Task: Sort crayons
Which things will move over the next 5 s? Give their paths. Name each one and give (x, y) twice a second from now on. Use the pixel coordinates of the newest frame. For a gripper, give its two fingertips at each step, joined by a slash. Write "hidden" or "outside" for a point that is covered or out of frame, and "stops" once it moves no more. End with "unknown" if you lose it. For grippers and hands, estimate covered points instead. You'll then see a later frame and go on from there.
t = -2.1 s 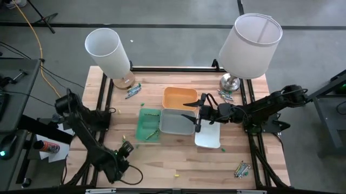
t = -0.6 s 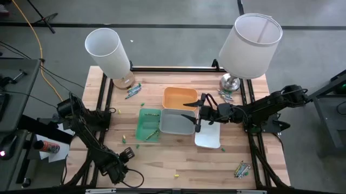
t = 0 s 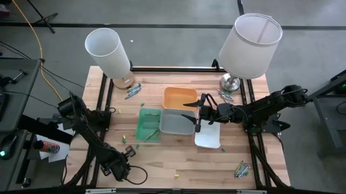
yellow crayon: hidden hidden (156, 133) (157, 106) (158, 109) (157, 119) (154, 119) (149, 119) (143, 120) stops
robot's left gripper: (124, 162)/(124, 162) (133, 156)/(133, 156) (156, 131)/(156, 131) (160, 106)/(160, 106) (160, 112)/(160, 112) (157, 120)/(157, 120) (152, 116)/(152, 116) (150, 116)/(150, 117) (143, 123)/(143, 124) (137, 124)/(138, 126) (127, 116)/(128, 117)

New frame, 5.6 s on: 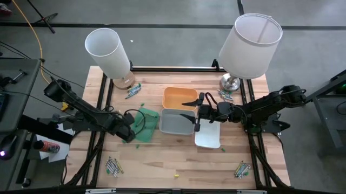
robot's left gripper: (128, 127)/(128, 127) (135, 129)/(135, 129) (133, 143)/(133, 143) (121, 167)/(121, 167) (122, 169)/(120, 172) (123, 167)/(119, 171) (124, 168)/(120, 173) (124, 168)/(121, 172) (124, 168)/(121, 171) (127, 166)/(127, 167) (143, 132)/(143, 132)

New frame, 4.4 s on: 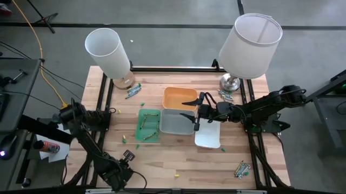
yellow crayon: hidden hidden (155, 120) (155, 111) (154, 119) (154, 126) (155, 122) (157, 127) stops
robot's left gripper: (126, 168)/(126, 168) (140, 143)/(140, 143) (157, 118)/(157, 118) (155, 110)/(155, 110) (155, 113)/(155, 113) (152, 126)/(152, 126) (153, 119)/(152, 122) (155, 121)/(155, 128) stops
robot's right gripper: (180, 113)/(182, 104) (180, 113)/(182, 104) (180, 113)/(182, 104) (180, 115)/(181, 106) (180, 115)/(181, 106) (180, 115)/(181, 106) (180, 115)/(181, 106) (181, 115)/(182, 106) (182, 110)/(184, 102) (202, 92)/(209, 88) (199, 103)/(204, 97)

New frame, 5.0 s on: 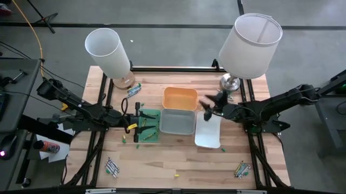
robot's right gripper: (199, 103)/(204, 97) (215, 161)/(219, 158) (234, 171)/(242, 169) (205, 167)/(205, 159) (217, 169)/(222, 160) (237, 172)/(243, 166) (237, 170)/(245, 167) (233, 169)/(241, 167) (231, 166)/(239, 164) (231, 163)/(238, 162) (232, 162)/(236, 161)

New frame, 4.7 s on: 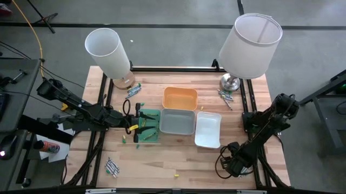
yellow crayon: hidden hidden hidden hidden hidden hidden (163, 130) (154, 126) (142, 127) stops
robot's left gripper: (156, 120)/(155, 127) (156, 120)/(155, 127) (156, 120)/(155, 127) (156, 120)/(155, 127) (156, 120)/(155, 127) (156, 120)/(155, 127) (156, 120)/(155, 127) (145, 117)/(144, 125) (144, 116)/(144, 123) stops
robot's right gripper: (231, 163)/(238, 162) (234, 161)/(235, 161) (234, 161)/(235, 161) (234, 161)/(234, 161) (232, 161)/(232, 161) (215, 157)/(215, 157) (173, 132)/(173, 132) (153, 125)/(153, 125) (144, 124)/(144, 124) (144, 124)/(144, 123) (144, 124)/(145, 118)

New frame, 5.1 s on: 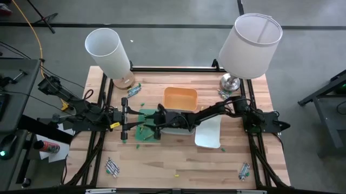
robot's left gripper: (144, 115)/(144, 122) (145, 116)/(145, 123) (145, 116)/(145, 123) (147, 112)/(148, 119) (151, 112)/(152, 119) (152, 112)/(153, 118) (146, 102)/(149, 108) (132, 91)/(136, 95) (129, 93)/(133, 96) (128, 96)/(132, 99) (129, 102)/(131, 104)
robot's right gripper: (144, 125)/(145, 118) (149, 123)/(150, 116) (194, 101)/(199, 96) (213, 92)/(218, 90) (214, 92)/(219, 91) (213, 93)/(218, 92) (197, 98)/(199, 94) (183, 102)/(186, 98) (177, 106)/(179, 101) stops

